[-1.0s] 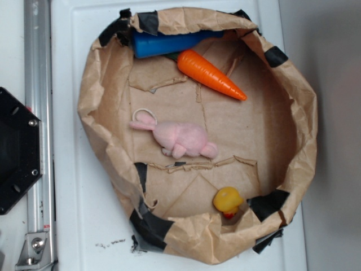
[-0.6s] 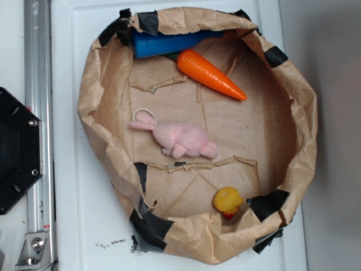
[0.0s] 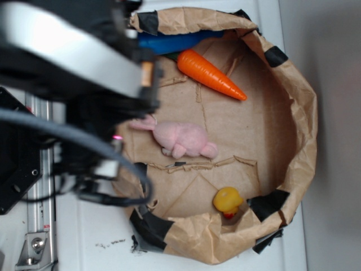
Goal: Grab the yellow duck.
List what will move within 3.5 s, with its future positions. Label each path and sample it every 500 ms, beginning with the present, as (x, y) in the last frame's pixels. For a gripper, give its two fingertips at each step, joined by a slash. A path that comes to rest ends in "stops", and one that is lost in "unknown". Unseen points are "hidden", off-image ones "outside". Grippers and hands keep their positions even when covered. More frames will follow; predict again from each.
black robot gripper: (76, 116)/(141, 116) (178, 117)/(240, 131) (187, 150)/(242, 164) (197, 184)/(243, 198) (208, 194)/(241, 204) (212, 183)/(233, 190) (178, 117)/(203, 123) (178, 99)/(206, 103)

